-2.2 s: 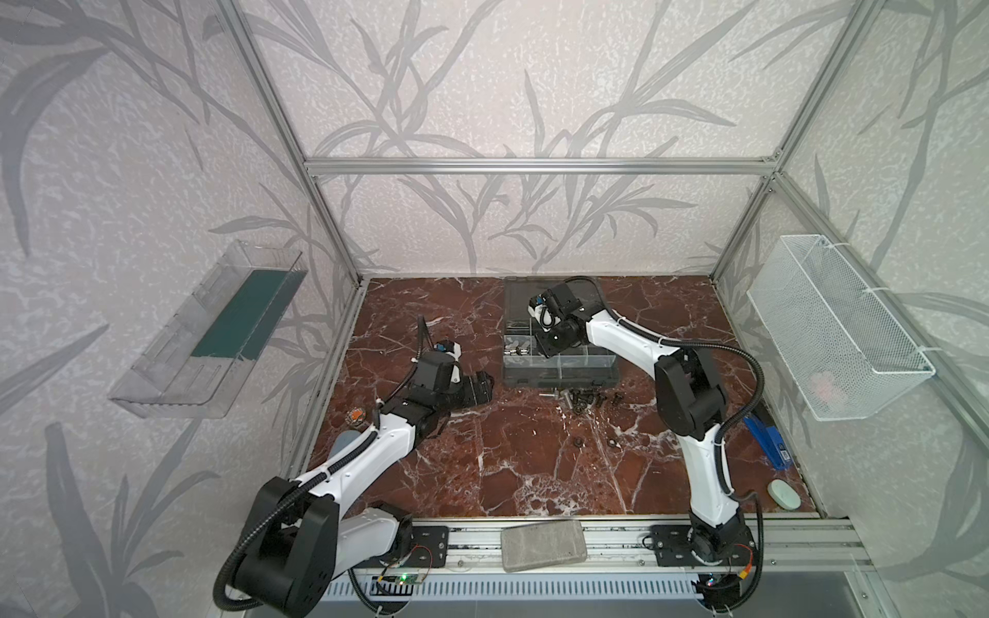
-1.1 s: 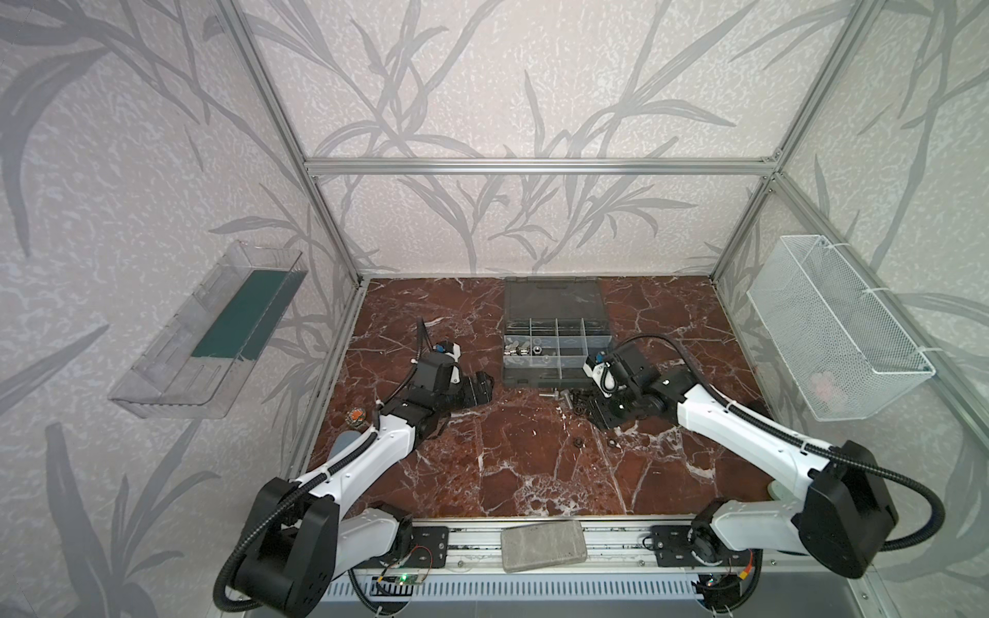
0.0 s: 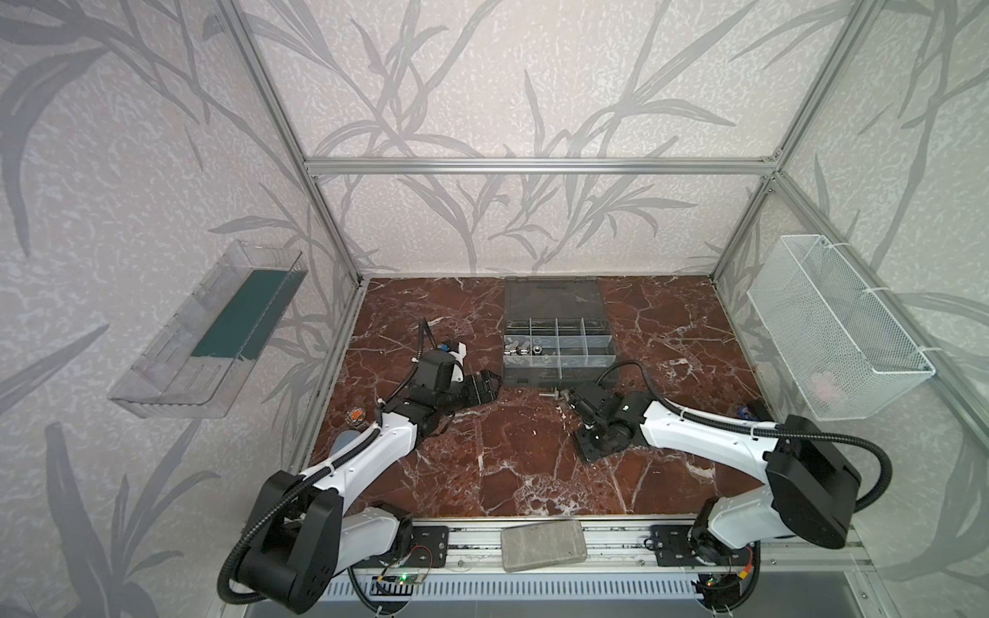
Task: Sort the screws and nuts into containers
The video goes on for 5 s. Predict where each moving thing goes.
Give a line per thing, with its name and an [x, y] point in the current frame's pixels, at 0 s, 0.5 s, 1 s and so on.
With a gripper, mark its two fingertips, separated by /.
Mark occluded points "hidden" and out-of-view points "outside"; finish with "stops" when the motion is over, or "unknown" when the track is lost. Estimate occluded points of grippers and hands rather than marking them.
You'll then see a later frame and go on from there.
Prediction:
right gripper: [576, 447]/[586, 454] [570, 442]/[581, 448] [573, 440]/[581, 445] [573, 440]/[579, 445] [572, 397]/[578, 400] [569, 351]/[576, 354] [563, 341]/[571, 344] [563, 341]/[572, 346] [575, 354]/[585, 359] [596, 388]/[605, 394] [609, 425]/[618, 431]

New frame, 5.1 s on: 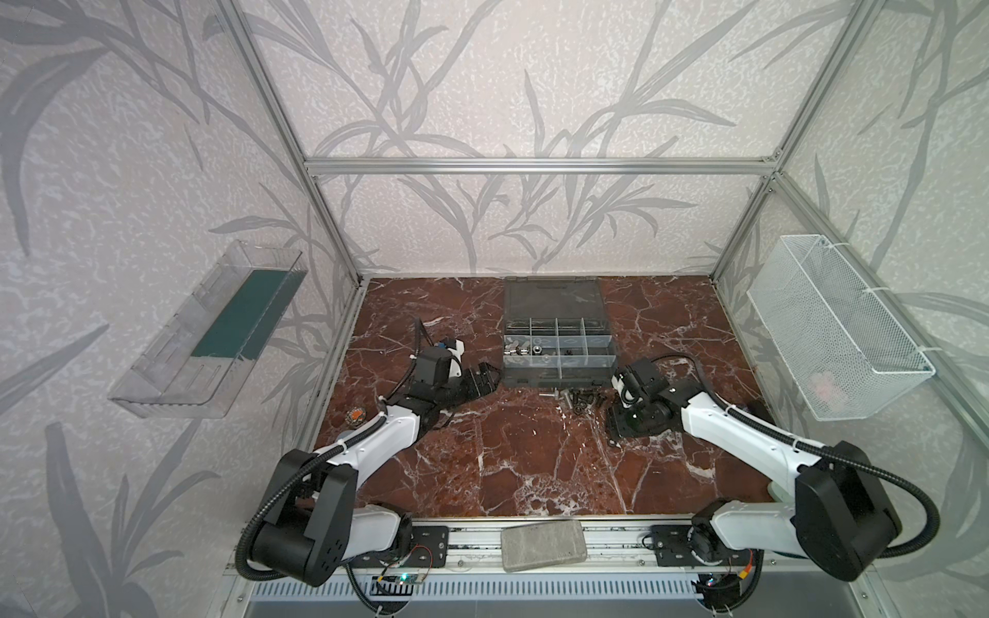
right gripper: [610, 430]/[620, 436] [608, 434]/[617, 441] [607, 439]/[617, 444] [608, 440]/[615, 445] [603, 412]/[609, 416] [591, 359]/[597, 362] [582, 349]/[589, 353] [574, 343]/[582, 348] [574, 351]/[582, 356] [577, 363]/[586, 369] [575, 402]/[584, 408]

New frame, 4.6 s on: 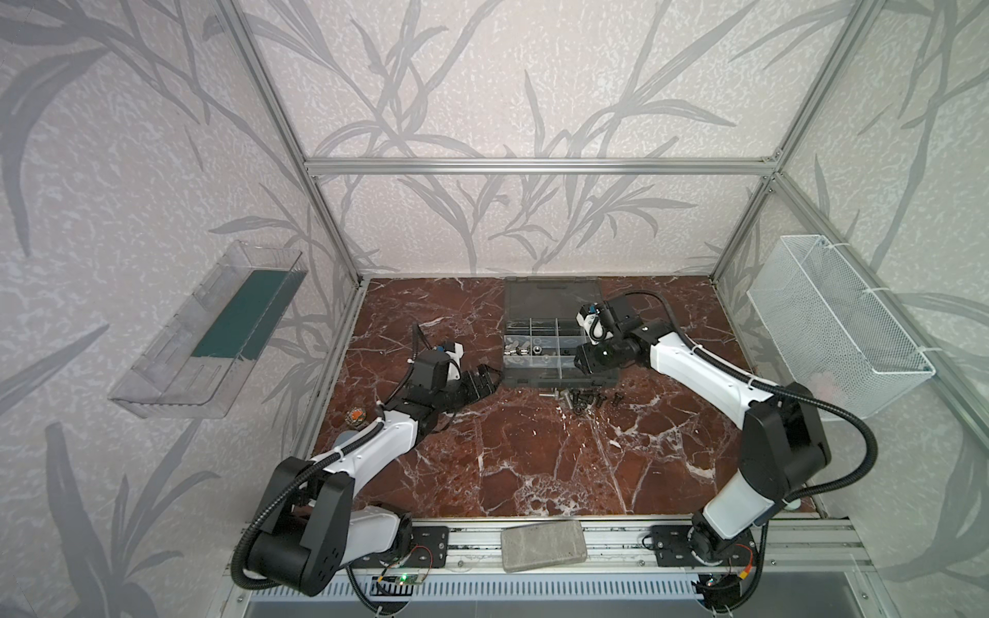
right gripper: [578, 366]/[587, 372] [575, 405]/[584, 411] [575, 406]/[584, 412] [575, 405]/[584, 411] [573, 406]/[583, 412] [579, 413]/[589, 420] [588, 422]/[597, 428] [585, 423]/[593, 428] [582, 423]/[588, 428] [577, 410]/[583, 415] [568, 355]/[574, 358]

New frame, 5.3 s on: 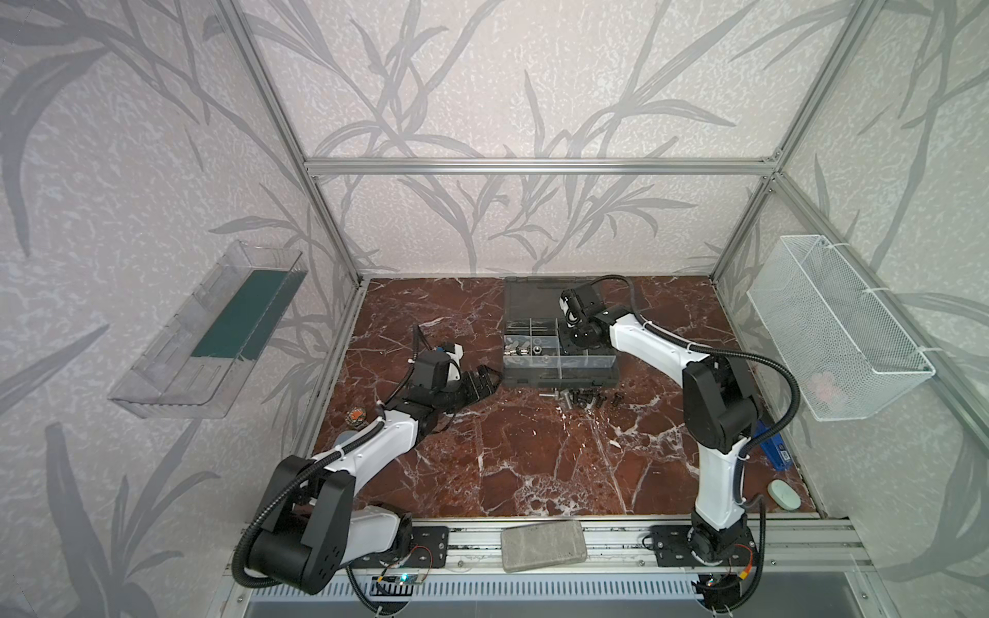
right gripper: [564, 346]/[570, 349] [562, 345]/[572, 349] [564, 348]/[573, 352] [581, 382]/[590, 388] [572, 402]/[581, 408] [572, 403]/[581, 409] [574, 403]/[583, 409] [575, 403]/[583, 408] [578, 403]/[584, 408] [578, 406]/[584, 411] [588, 381]/[594, 384]

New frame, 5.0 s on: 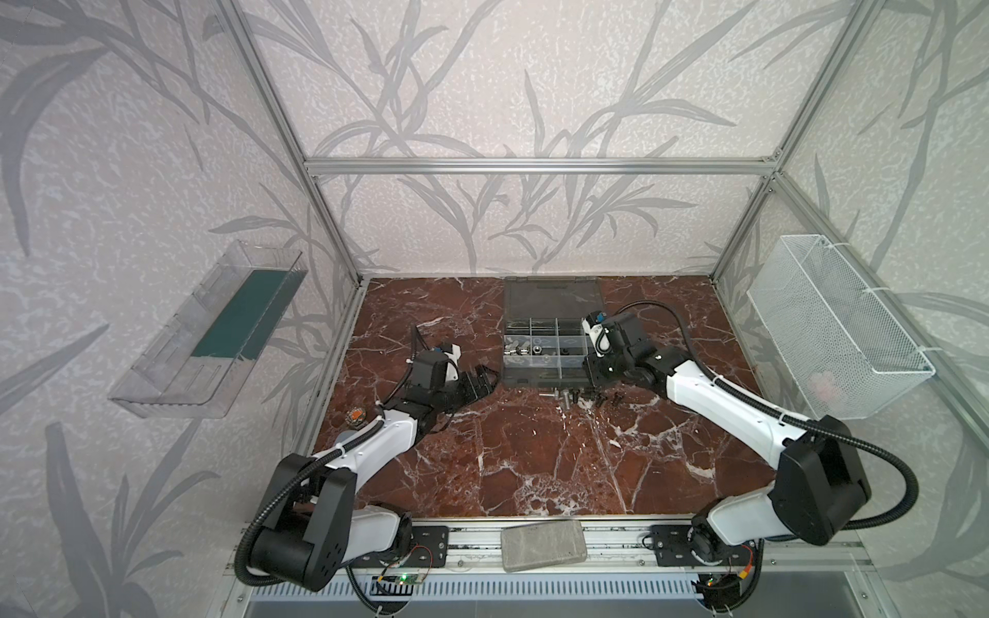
right gripper: [589, 383]/[595, 386] [579, 348]/[585, 351] [573, 344]/[579, 347] [570, 345]/[578, 349] [570, 345]/[579, 350] [586, 355]/[595, 360] [610, 399]/[620, 405] [615, 405]/[624, 411] [614, 399]/[623, 404] stops

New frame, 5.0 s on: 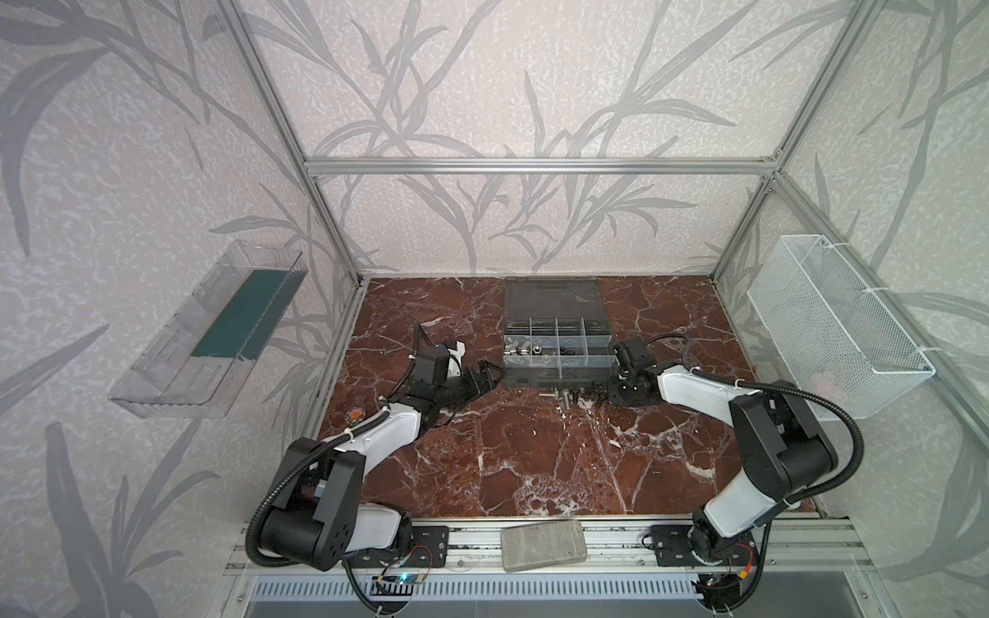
right gripper: [613, 397]/[620, 402] [619, 396]/[625, 399] [615, 356]/[622, 359] [598, 346]/[604, 349] [596, 346]/[603, 349] [598, 348]/[607, 353] [608, 369]/[617, 375] [610, 397]/[619, 403] [602, 399]/[612, 405] [597, 399]/[607, 405] [595, 399]/[603, 405]

